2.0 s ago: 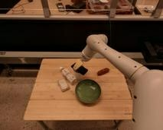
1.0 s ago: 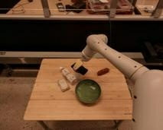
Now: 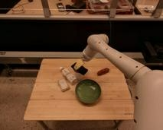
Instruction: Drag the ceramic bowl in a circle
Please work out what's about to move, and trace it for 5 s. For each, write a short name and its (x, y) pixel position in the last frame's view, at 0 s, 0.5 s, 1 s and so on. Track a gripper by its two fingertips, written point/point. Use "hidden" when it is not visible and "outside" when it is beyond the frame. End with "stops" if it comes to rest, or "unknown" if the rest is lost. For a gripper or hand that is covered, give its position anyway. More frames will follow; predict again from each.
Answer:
green ceramic bowl: (88, 92) (88, 92) (88, 92) (88, 92) (88, 92) (89, 91) (89, 89) (95, 88) (95, 97) (96, 106) (87, 96)
robot's right gripper: (86, 60)/(77, 69) (103, 65)/(89, 71) (108, 85)/(93, 88) (109, 88)/(95, 91) (106, 83)/(94, 87) (99, 83)/(94, 85) (98, 82)/(97, 83) (107, 82)/(106, 82) (117, 94)/(116, 95) (108, 97)/(107, 97) (94, 89)/(94, 89)

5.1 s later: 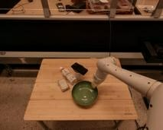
green ceramic bowl: (85, 94) (96, 90) (108, 98) (105, 105) (100, 98) (96, 91) (102, 90) (109, 99) (106, 108) (92, 107) (86, 95)
robot's right gripper: (94, 87)/(94, 87) (107, 84)/(107, 84) (122, 93)/(121, 93) (115, 100)/(114, 101) (102, 94)/(101, 95) (100, 84)/(99, 85) (114, 84)/(113, 84) (127, 98)/(126, 98) (119, 101)/(118, 101) (101, 99)/(101, 99) (95, 87)/(94, 88)

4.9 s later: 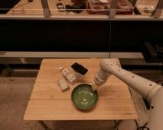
green ceramic bowl: (85, 97) (92, 86) (102, 97) (104, 105) (95, 105) (83, 98) (94, 90) (102, 99) (111, 108) (97, 107) (88, 101)
robot's right gripper: (94, 89)/(94, 90) (104, 83)/(103, 83) (117, 94)/(116, 94) (118, 105)/(117, 105) (106, 100)/(105, 101) (93, 93)/(92, 93) (104, 87)/(103, 87) (121, 95)/(120, 95) (124, 104)/(123, 104) (108, 101)/(108, 101) (96, 94)/(96, 94)

